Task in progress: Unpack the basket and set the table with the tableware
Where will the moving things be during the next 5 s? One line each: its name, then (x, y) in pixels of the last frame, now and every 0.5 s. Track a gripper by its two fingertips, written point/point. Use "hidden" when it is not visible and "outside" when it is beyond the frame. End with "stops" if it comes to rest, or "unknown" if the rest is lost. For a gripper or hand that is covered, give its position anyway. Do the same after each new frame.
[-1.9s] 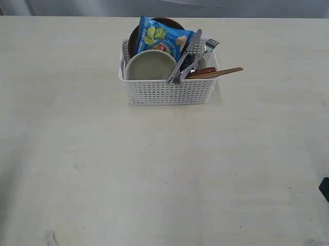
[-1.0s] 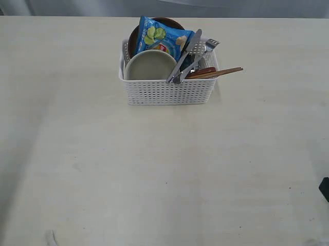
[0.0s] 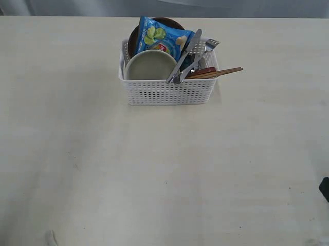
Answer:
robot's left gripper: outside (17, 25)/(35, 28) (129, 17)/(143, 21) (187, 44)/(204, 57) (184, 56)/(198, 66) (182, 52)/(196, 61) (184, 52)/(197, 60) (183, 52)/(192, 57) (184, 54)/(187, 56) (184, 36)/(185, 36) (194, 37)/(206, 45)

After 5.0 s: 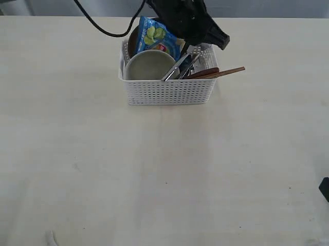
silver table knife: (185, 56) (186, 55) (187, 53) (189, 49) (183, 13) (50, 28) (50, 115) (93, 139) (105, 146) (103, 146) (99, 146)
silver fork: (193, 63) (193, 63) (194, 64) (196, 68) (193, 70) stops
robot's left gripper: (192, 37)/(203, 43) (180, 55)/(193, 66) (182, 59)/(190, 65) (185, 60)/(189, 63) (192, 19)/(196, 22) (39, 4)/(46, 6) (42, 145)/(48, 145) (104, 146)/(109, 146) (104, 151)/(112, 151) (85, 141)/(113, 142) (57, 95)/(57, 95)

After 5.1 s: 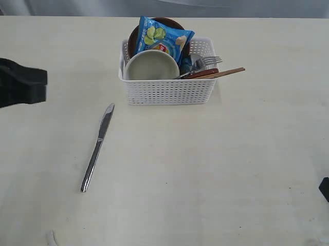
robot's left gripper: (44, 82)/(44, 82) outside outside outside outside outside stops
robot's right gripper: outside outside outside outside outside outside outside outside outside (312, 14)/outside (201, 63)/(217, 42)

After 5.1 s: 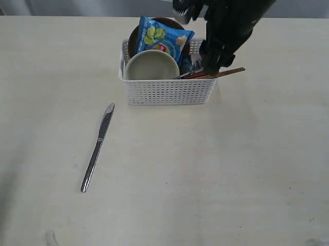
silver fork: (192, 71) (192, 71) (192, 71) (191, 66) (190, 62) (187, 47) (162, 61) (142, 121) (124, 153) (107, 167) (106, 175)
robot's right gripper: (205, 67)/(217, 41) (204, 71)/(203, 44) (197, 72)/(197, 46) (197, 76)/(197, 52) (199, 75)/(198, 63) (208, 43)/(206, 29) (182, 44)/(180, 42) (148, 114)/(145, 113) (132, 138)/(131, 138) (121, 150)/(120, 150) (126, 157)/(123, 155)

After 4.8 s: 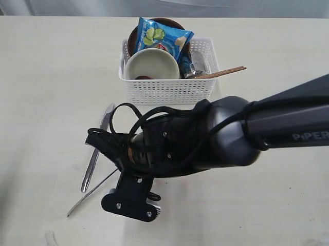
silver table knife: (99, 146) (99, 146) (99, 146) (99, 146) (98, 145) (89, 146) (68, 150) stops
silver fork: (109, 176) (101, 175) (101, 175) (100, 173) (98, 171) (107, 170) (140, 163) (170, 150) (167, 156) (163, 162) (161, 165)
robot's right gripper: (126, 156)/(125, 156) (135, 158)/(117, 146) (114, 126)/(114, 126) (103, 166)/(126, 168) (94, 155)/(116, 156) (122, 148)/(125, 147) (137, 136)/(138, 136) (168, 131)/(168, 130) (153, 140)/(165, 130) (152, 146)/(169, 132) (154, 160)/(174, 151)

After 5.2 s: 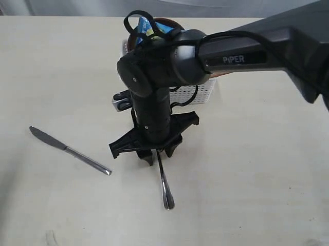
silver table knife: (68, 150) (68, 150) (68, 150) (68, 150) (68, 150) (69, 149) (74, 146) (89, 148) (103, 149) (117, 150) (124, 150)
silver fork: (161, 165) (136, 163) (133, 147) (135, 147) stops
robot's right gripper: (150, 162)/(169, 154) (132, 155)/(134, 155) (129, 141)/(131, 141) (130, 143)/(141, 143) (98, 146)/(119, 136) (70, 165)/(86, 149) (84, 158)/(89, 154) (93, 158)/(99, 155) (112, 168)/(119, 167) (115, 154)/(121, 153) (120, 156)/(127, 156)

